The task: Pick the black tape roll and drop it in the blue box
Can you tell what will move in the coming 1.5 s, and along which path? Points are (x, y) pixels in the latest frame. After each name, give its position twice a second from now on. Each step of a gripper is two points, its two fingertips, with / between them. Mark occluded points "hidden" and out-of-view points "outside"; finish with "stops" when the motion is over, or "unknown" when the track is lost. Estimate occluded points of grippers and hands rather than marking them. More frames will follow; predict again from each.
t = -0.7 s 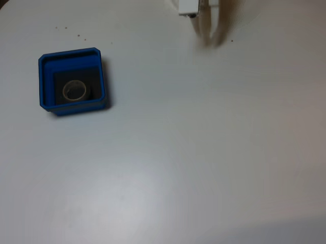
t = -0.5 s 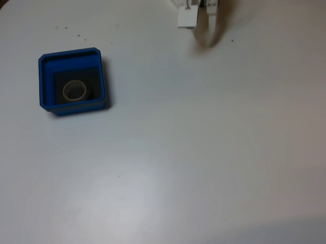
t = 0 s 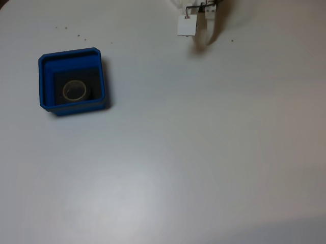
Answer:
white robot gripper: (196, 42)/(207, 44) (204, 57)/(219, 56) (207, 50)/(221, 50) (211, 43)/(224, 43)

